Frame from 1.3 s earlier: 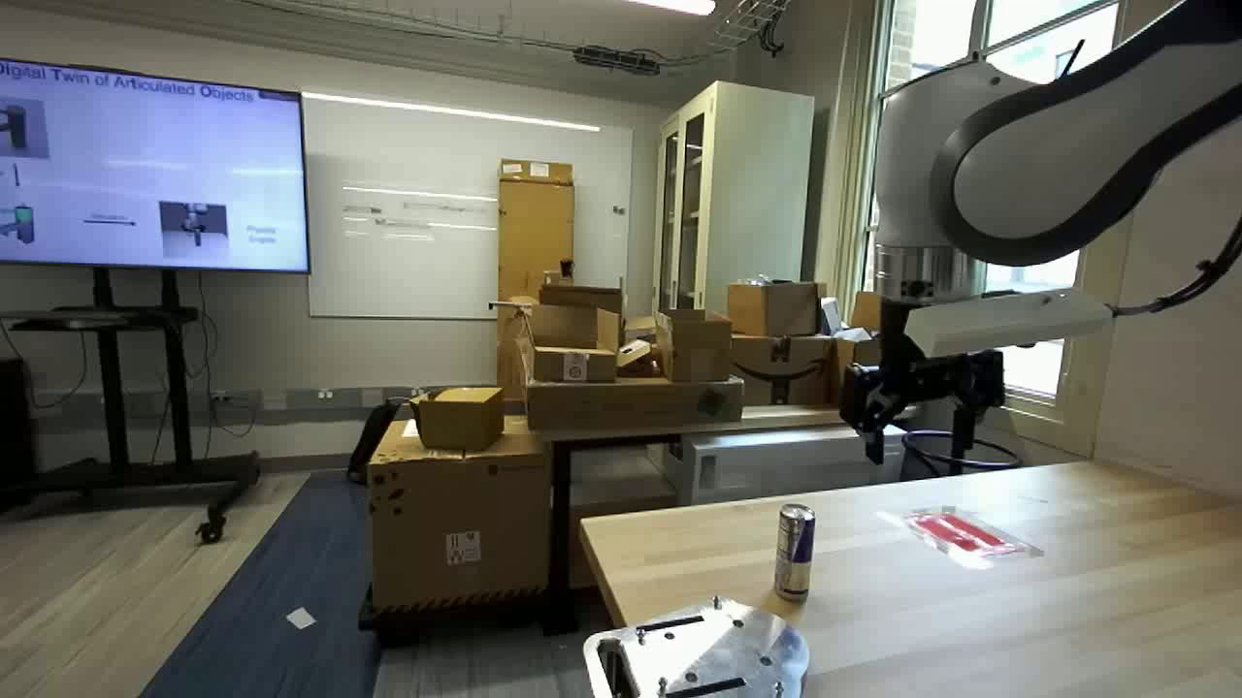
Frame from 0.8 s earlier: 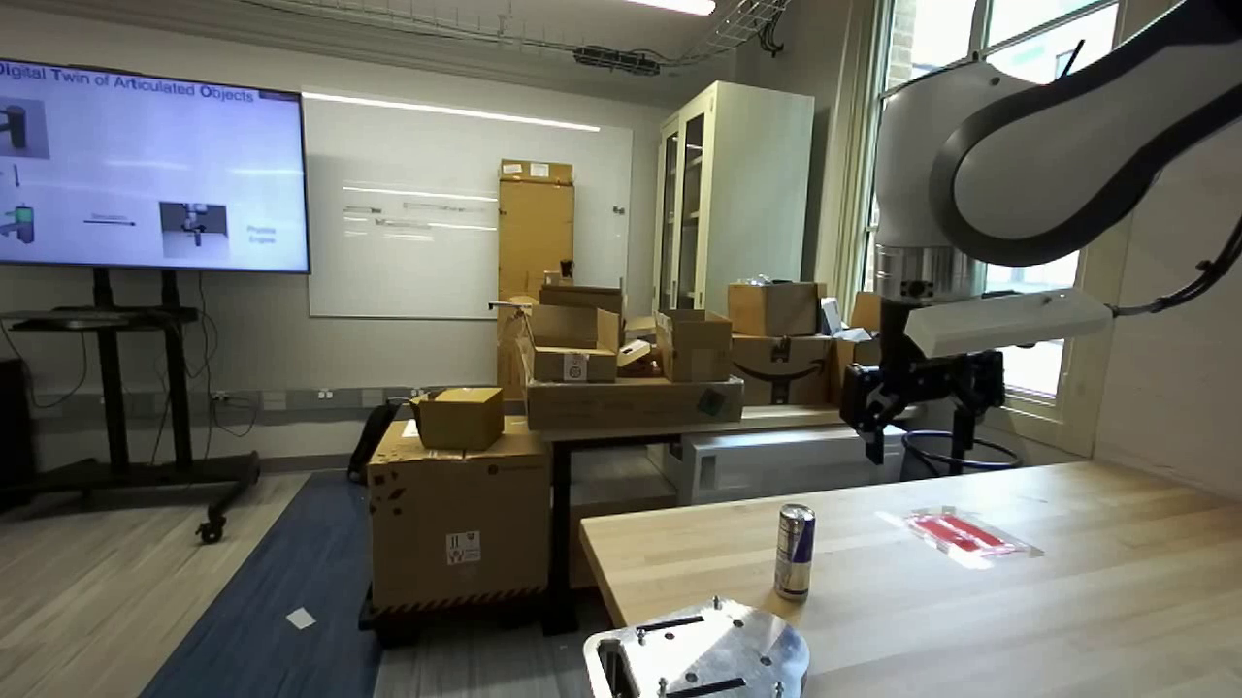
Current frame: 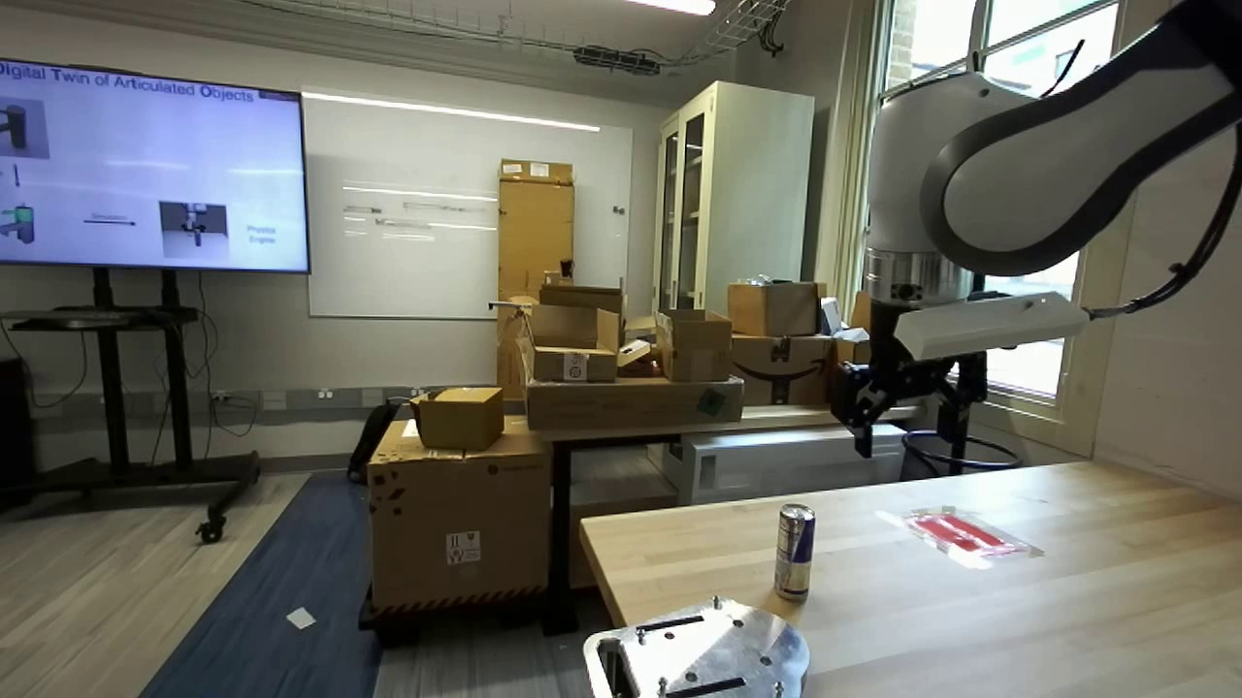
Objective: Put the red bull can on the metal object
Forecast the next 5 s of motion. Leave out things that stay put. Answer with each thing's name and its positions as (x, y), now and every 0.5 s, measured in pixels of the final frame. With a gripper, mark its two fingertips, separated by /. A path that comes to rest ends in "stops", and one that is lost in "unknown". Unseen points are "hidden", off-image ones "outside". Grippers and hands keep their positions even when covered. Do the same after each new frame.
Red Bull can: (794, 553) (794, 553) (794, 553) (794, 553) (794, 553) (794, 553) (794, 553) (797, 551) (796, 549) (769, 506) (738, 521)
gripper: (939, 436)/(866, 452) (887, 462)/(824, 474) (830, 496)/(774, 503) (825, 503)/(770, 510) (832, 508)/(779, 515) (828, 521)/(776, 529) (828, 521)/(776, 529) (814, 530)/(782, 535) (812, 526)/(780, 531) (787, 476)/(755, 481) (754, 491)/(722, 499)

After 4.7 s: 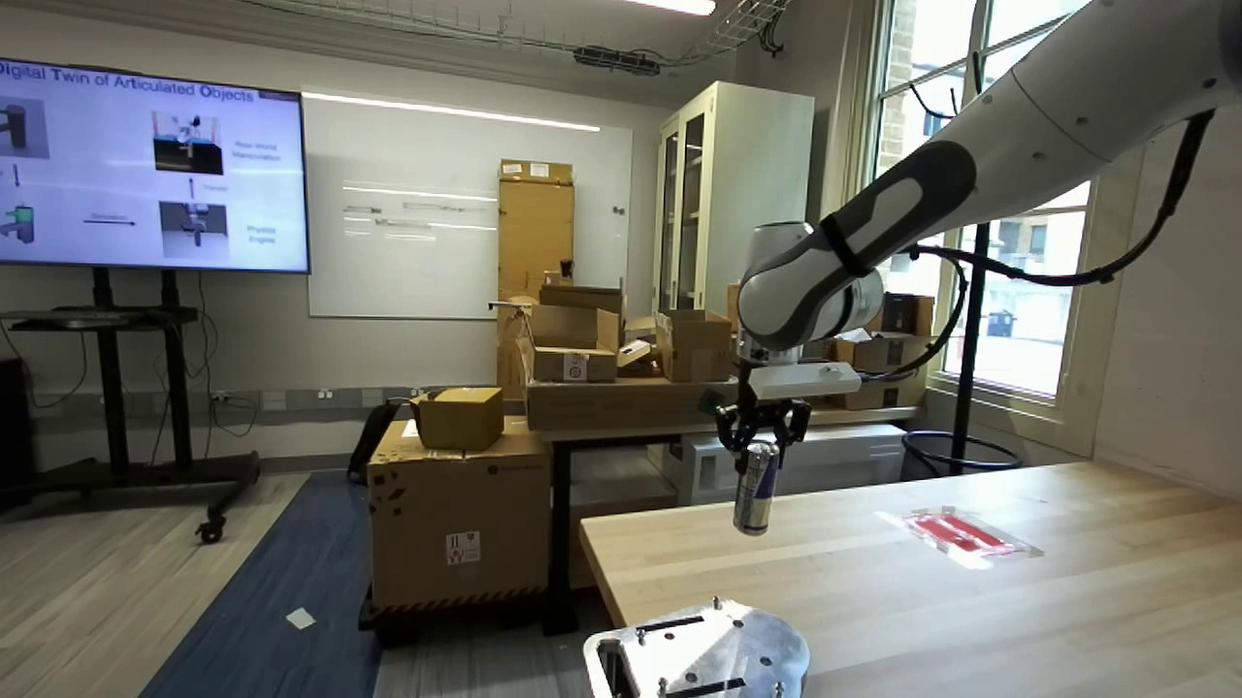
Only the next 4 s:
Red Bull can: (757, 487) (724, 550) (726, 591) (726, 613) stops
gripper: (774, 466)/(742, 472) (738, 521)/(706, 533) (738, 557)/(706, 575) (739, 578)/(707, 597) (742, 570)/(691, 596) (758, 506)/(706, 530) (815, 476)/(762, 495) (871, 470)/(816, 485) (886, 477)/(829, 491)

